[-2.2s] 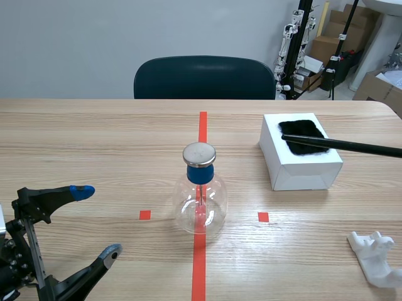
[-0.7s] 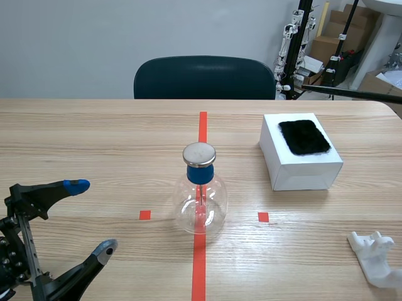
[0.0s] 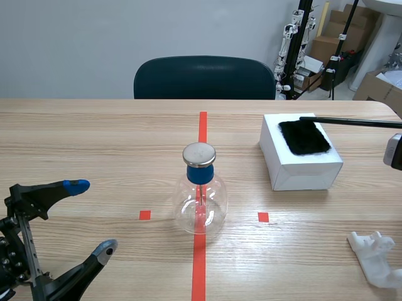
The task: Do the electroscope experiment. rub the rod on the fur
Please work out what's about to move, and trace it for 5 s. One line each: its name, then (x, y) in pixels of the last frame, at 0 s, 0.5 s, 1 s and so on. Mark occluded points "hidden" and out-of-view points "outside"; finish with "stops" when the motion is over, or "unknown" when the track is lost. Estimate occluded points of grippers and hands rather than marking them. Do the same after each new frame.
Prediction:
black rod: (356, 122) (357, 134) (359, 133) (362, 132) (362, 132) (360, 132) (359, 132) (351, 135) (355, 133) stops

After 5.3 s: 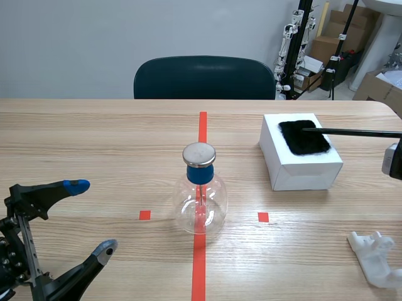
black rod: (357, 132) (359, 125) (361, 95) (365, 135) (369, 175) (369, 185) stops

